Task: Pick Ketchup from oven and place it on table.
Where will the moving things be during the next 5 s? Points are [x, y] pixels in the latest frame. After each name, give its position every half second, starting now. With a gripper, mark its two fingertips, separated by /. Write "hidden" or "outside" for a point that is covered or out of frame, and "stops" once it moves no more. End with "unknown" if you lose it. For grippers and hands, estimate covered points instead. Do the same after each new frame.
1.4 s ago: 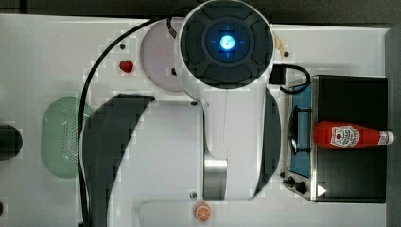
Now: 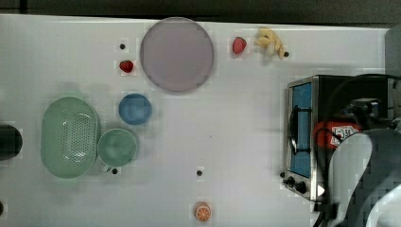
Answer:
red ketchup bottle: [351, 135] [351, 135] [351, 135] [351, 135] [364, 127] [346, 99] hidden hidden [211, 111] [218, 121] [214, 125]
gripper: [358, 157]/[351, 117] [363, 160]/[360, 125] [348, 157]/[348, 125] [339, 151]/[339, 127] [348, 148]/[346, 123] [364, 126]/[356, 95] [255, 90]/[236, 63] [191, 124]/[173, 108] [213, 144]/[199, 129] [218, 139]/[204, 123] [213, 149]/[196, 129]

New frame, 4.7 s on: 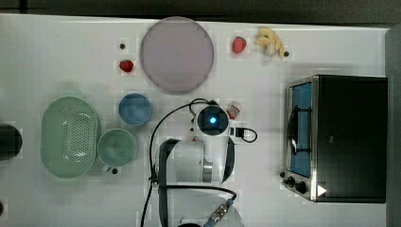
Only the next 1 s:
gripper: [217, 148]/[201, 130] [212, 142]/[194, 122] [221, 117]/[194, 87]

